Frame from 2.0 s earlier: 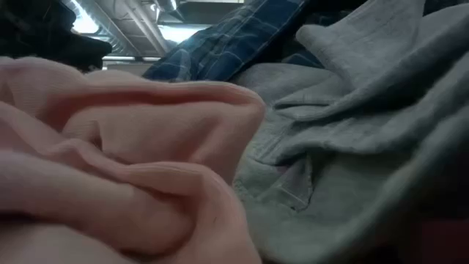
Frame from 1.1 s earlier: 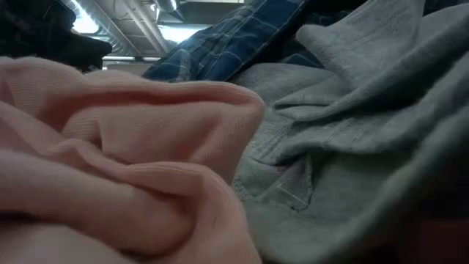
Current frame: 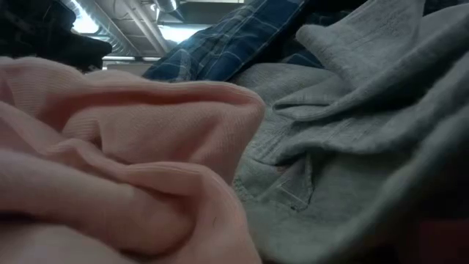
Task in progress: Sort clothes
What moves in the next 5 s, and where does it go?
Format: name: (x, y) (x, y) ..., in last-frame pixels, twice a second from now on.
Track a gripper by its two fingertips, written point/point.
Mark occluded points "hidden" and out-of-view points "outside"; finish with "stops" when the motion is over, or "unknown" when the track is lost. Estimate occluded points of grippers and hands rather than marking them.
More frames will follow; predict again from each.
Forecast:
blue plaid shirt: (256, 92) (256, 92) (256, 92) (256, 92) (256, 92) (256, 92) (256, 92) (258, 95) (261, 103) (264, 110) (264, 110)
robot's left gripper: (110, 50)/(110, 50) (113, 53)/(113, 53) (113, 49)/(113, 49) (116, 34)/(116, 34) (125, 13)/(125, 13) (127, 17)/(127, 17) (128, 19)/(128, 19) (128, 18)/(128, 18) (128, 11)/(128, 11) stops
robot's right gripper: (361, 65)/(359, 61) (364, 59)/(361, 57) (364, 54)/(361, 54) (369, 19)/(366, 20) outside outside outside outside (289, 45)/(279, 42) outside outside/(459, 41)

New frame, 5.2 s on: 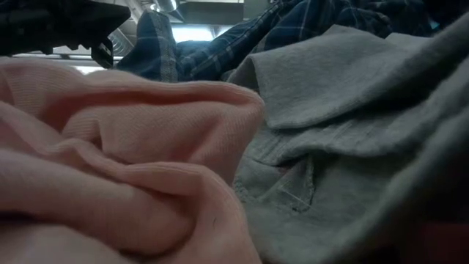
gray shirt: (353, 145) (355, 144) (357, 137) (359, 130) (357, 104) (336, 98) (322, 103) stops
light pink garment: (117, 169) (117, 169) (117, 169) (117, 169) (117, 169) (115, 178) (114, 185) stops
small light gray garment: (407, 48) (414, 31) (389, 25) (364, 19) (313, 18) (263, 18) (242, 17) (234, 20) (222, 25) (211, 31) hidden
robot's right gripper: outside/(445, 57) (452, 32)/(398, 56) (409, 78)/(401, 79) outside outside outside outside outside outside (217, 19)/(217, 19) (217, 56)/(218, 53)

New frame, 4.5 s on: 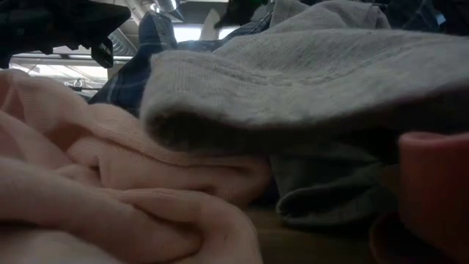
gray shirt: (322, 103) (322, 103) (322, 103) (322, 103) (322, 103) (322, 103) (315, 97) (289, 4) (244, 14) (231, 33) hidden
robot's right gripper: (217, 19)/(217, 19) (217, 56)/(218, 53) (234, 2)/(228, 1) outside outside (386, 48)/(315, 27) (312, 35)/(309, 33) outside outside (232, 11)/(232, 10) (224, 34)/(225, 31)

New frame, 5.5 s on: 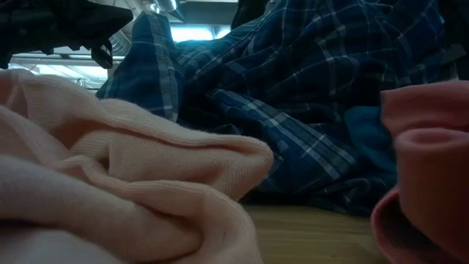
white sock: hidden hidden hidden hidden hidden hidden hidden (392, 29) (214, 11) (222, 31) hidden
robot's right gripper: (230, 20)/(230, 12) outside outside outside outside outside outside outside outside (227, 12)/(227, 12) (225, 42)/(226, 41)

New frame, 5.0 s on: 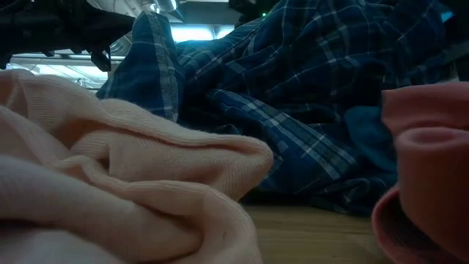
light pink garment: (114, 185) (114, 185) (114, 185) (114, 185) (113, 183) (112, 183) (109, 194) (100, 202) (92, 198) (94, 203) (88, 176)
robot's right gripper: (225, 42)/(226, 41) (218, 19)/(219, 12) outside outside (98, 103)/(69, 72) (28, 59)/(59, 73) (38, 217)/(67, 172) (67, 162)/(76, 131) outside outside/(16, 129) (34, 190)/(39, 170)

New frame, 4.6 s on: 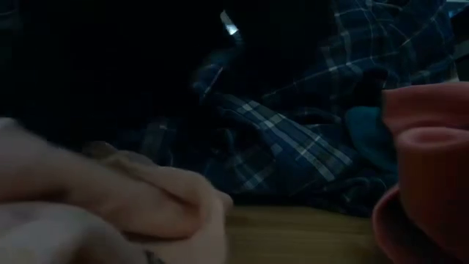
light pink garment: (95, 205) (86, 169) (89, 104) (106, 29) (175, 13) (226, 16) (228, 27) (222, 38) (224, 37) hidden hidden
robot's left gripper: (136, 30)/(136, 30) (136, 31)/(136, 31) (136, 33)/(136, 33) (136, 34)/(136, 34) (136, 34)/(136, 34) (136, 35)/(136, 35) (136, 43)/(136, 43) (136, 47)/(136, 47) (136, 48)/(136, 48) (133, 46)/(133, 46) (134, 39)/(134, 39)
robot's right gripper: (11, 202)/(31, 155) (36, 174)/(37, 170) outside outside outside outside (223, 9)/(223, 8) (221, 20)/(224, 14) (228, 9)/(233, 1) (246, 27)/(248, 22) outside

